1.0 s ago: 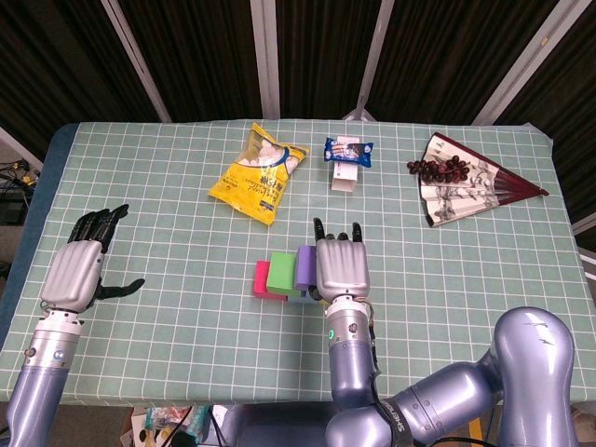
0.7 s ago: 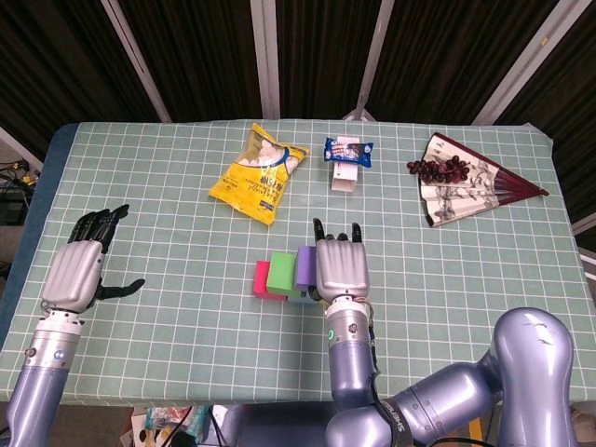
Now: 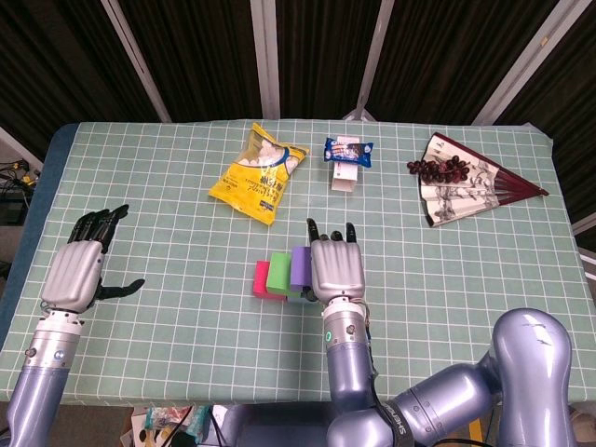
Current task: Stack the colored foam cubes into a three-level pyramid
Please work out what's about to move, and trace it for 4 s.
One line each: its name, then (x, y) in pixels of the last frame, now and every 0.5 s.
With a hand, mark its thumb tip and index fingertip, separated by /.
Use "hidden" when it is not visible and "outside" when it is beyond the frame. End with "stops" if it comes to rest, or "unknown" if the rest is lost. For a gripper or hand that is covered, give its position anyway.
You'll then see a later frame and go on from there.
left robot hand: (143, 280)/(127, 206) (143, 280)/(127, 206) (143, 281)/(128, 207) (143, 282)/(128, 207) (143, 282)/(128, 207) (142, 282)/(127, 206) (142, 281)/(126, 206) (144, 282)/(128, 207) (129, 291)/(110, 218)
right robot hand: (311, 292)/(310, 220) (311, 291)/(310, 219) (309, 291)/(309, 220) (304, 287)/(307, 219) (305, 287)/(307, 220) (305, 289)/(305, 223) (331, 282)/(335, 215) (395, 260)/(410, 190) (462, 285)/(483, 218)

